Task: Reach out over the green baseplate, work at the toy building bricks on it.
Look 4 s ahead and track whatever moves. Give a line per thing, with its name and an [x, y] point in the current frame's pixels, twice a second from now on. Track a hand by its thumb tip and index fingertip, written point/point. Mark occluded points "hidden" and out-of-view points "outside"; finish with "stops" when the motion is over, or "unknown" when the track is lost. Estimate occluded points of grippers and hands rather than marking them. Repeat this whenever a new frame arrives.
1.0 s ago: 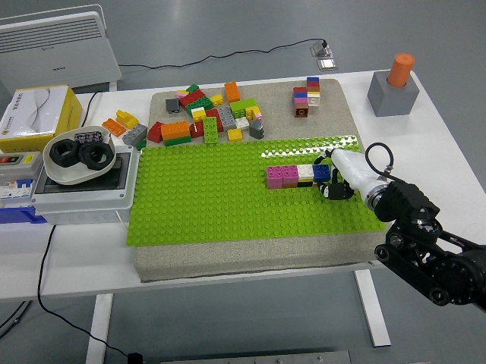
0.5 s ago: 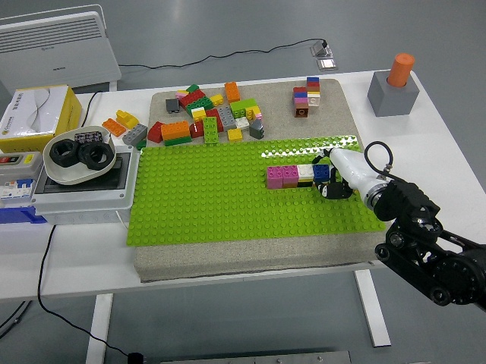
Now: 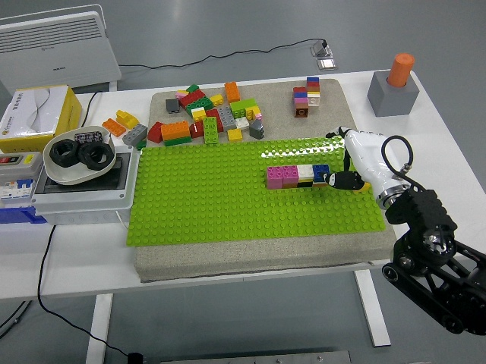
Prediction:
white and black five-fingered robot hand: [323, 175]/[327, 136] [317, 193]/[323, 161] [323, 188]/[323, 168] [324, 187]/[323, 170] [325, 187]/[323, 170] [328, 173]/[326, 155] [330, 160]/[330, 135] [319, 178]/[326, 141] [307, 191]/[320, 146]

